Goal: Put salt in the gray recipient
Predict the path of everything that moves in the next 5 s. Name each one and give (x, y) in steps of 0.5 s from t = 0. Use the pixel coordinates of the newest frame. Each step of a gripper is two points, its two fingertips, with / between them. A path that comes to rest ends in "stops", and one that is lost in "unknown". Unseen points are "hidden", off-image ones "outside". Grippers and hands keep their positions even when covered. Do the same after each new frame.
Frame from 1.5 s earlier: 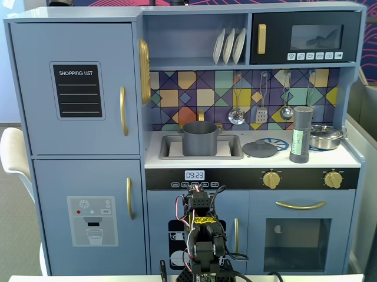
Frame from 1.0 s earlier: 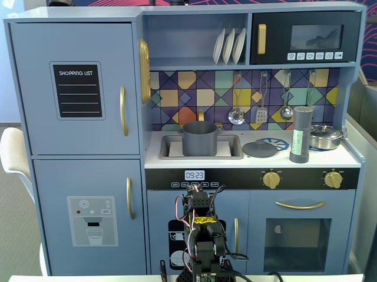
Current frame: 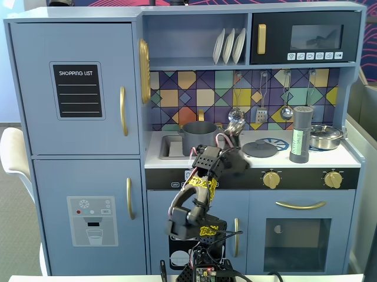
gray salt shaker with green label: (301, 135) (301, 135) (301, 135) (301, 135) (301, 135) (301, 135) (303, 133) (299, 123) (257, 97) (204, 93) (200, 99)
black robot gripper: (242, 160)/(249, 164) (258, 155)/(270, 157) (274, 151)/(291, 151) (287, 145)/(307, 144) (293, 137)/(315, 136) (295, 133)/(317, 130) (296, 131)/(316, 129) (293, 120)/(312, 119) (253, 96)/(267, 100) (201, 89)/(208, 104) (201, 94)/(201, 108)

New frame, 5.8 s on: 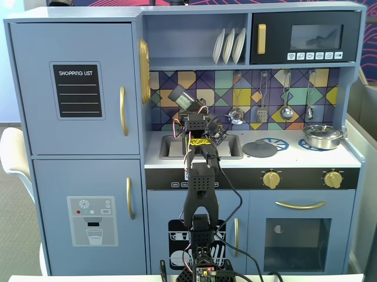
gray salt shaker with green label: (195, 108) (188, 102) (182, 97) (188, 95) (204, 96) (230, 96) (280, 102) (301, 116) (302, 130) (299, 134) (297, 135)
black robot gripper: (200, 103)/(190, 115) (194, 96)/(184, 109) (188, 90)/(178, 104) (194, 87)/(185, 103) (210, 86)/(201, 103) (234, 85)/(229, 104) (278, 97)/(290, 106) (295, 114)/(315, 115) (296, 127)/(316, 126) (293, 132)/(314, 130) (290, 135)/(312, 133)

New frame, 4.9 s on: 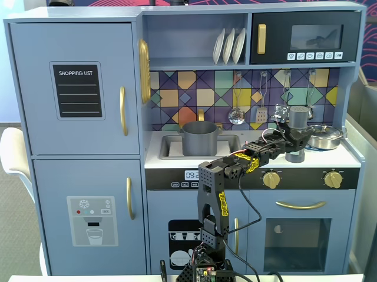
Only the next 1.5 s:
black robot gripper: (291, 133)/(313, 130) (275, 145)/(294, 145) (230, 163)/(235, 165) (203, 188)/(206, 188)

